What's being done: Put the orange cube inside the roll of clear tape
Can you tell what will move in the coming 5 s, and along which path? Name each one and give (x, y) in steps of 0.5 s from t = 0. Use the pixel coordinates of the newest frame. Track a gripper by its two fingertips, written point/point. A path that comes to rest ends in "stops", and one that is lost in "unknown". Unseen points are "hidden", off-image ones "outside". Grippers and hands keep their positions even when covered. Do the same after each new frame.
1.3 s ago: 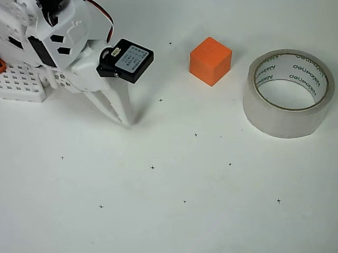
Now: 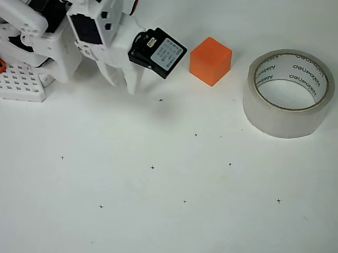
orange cube: (211, 61) (211, 61) (211, 61) (211, 61) (210, 60) (211, 61) (218, 50) (232, 50) (248, 62) (286, 30) (308, 22)
roll of clear tape: (288, 94) (288, 94) (288, 94) (288, 94) (288, 94) (288, 94) (288, 94) (293, 95) (300, 96) (307, 98) (307, 98)
white robot gripper: (116, 86)/(132, 94) (145, 68)/(172, 77) (170, 53)/(206, 64) (179, 53)/(220, 65) (185, 54)/(226, 67) (191, 55)/(228, 69) (200, 46)/(236, 59) (213, 48)/(251, 58) (228, 62)/(267, 68) (265, 35)/(306, 34) (287, 30)/(329, 24)

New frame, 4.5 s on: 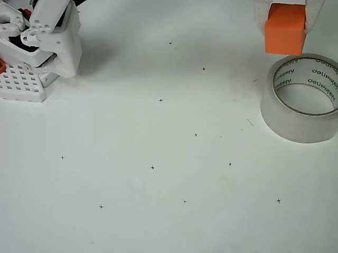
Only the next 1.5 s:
orange cube: (286, 30) (308, 22) (307, 60) (305, 99)
white robot gripper: (265, 35)/(306, 34) (287, 30)/(329, 24) (281, 56)/(328, 50) (275, 82)/(327, 77)

